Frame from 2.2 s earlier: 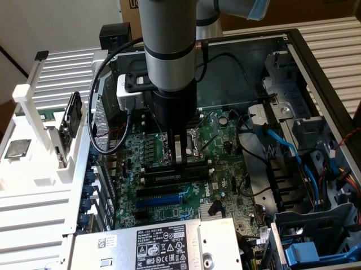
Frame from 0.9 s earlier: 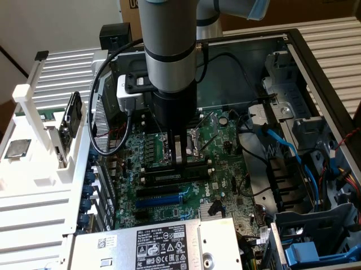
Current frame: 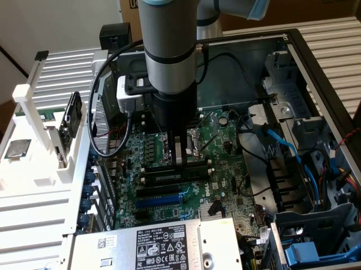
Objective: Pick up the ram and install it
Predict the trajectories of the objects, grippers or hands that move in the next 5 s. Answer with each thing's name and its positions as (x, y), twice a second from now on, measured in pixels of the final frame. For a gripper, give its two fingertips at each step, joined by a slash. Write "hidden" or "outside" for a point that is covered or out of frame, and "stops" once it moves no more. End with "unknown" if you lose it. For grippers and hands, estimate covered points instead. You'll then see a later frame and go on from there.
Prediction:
black robot gripper: (179, 169)/(179, 167) (179, 169)/(179, 167) (179, 169)/(179, 166) (179, 167)/(179, 165) (179, 165)/(179, 163) (179, 164)/(179, 162) (178, 164)/(178, 162) (177, 164)/(177, 162) (175, 164)/(175, 162) (169, 165)/(169, 163) (164, 165)/(164, 163)

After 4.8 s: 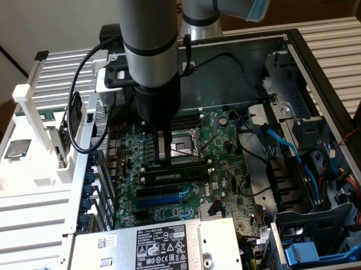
black robot gripper: (165, 165)/(165, 163) (163, 166)/(163, 163) (161, 166)/(161, 164) (159, 166)/(159, 164) (158, 167)/(158, 164) (158, 167)/(158, 165) (158, 167)/(158, 165) (158, 168)/(158, 166) (158, 170)/(158, 168) stops

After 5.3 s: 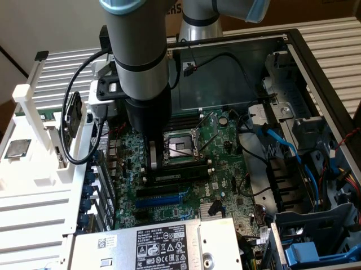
black robot gripper: (158, 172)/(158, 170) (158, 164)/(158, 161) (157, 155)/(157, 153) (158, 155)/(158, 153) (159, 155)/(159, 153) (159, 155)/(160, 153) (160, 155)/(161, 153) (162, 155)/(163, 154) (163, 156)/(164, 154) stops

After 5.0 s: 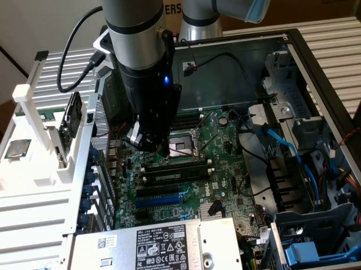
black robot gripper: (164, 157)/(166, 155) (164, 158)/(166, 156) (165, 158)/(167, 157) (166, 159)/(167, 157) (166, 159)/(168, 158) (166, 160)/(168, 159) (166, 161)/(168, 160) stops

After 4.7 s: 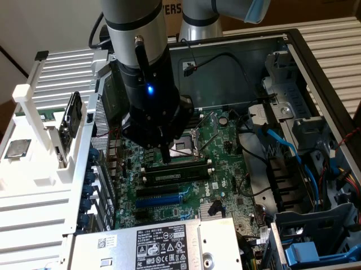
black robot gripper: (166, 163)/(169, 162) (165, 163)/(169, 163) (165, 164)/(168, 163) (165, 164)/(168, 164) (164, 165)/(168, 164) (165, 165)/(169, 164) (169, 164)/(173, 163) (173, 163)/(177, 163) (177, 163)/(181, 162) (183, 162)/(187, 161) (190, 161)/(194, 160)

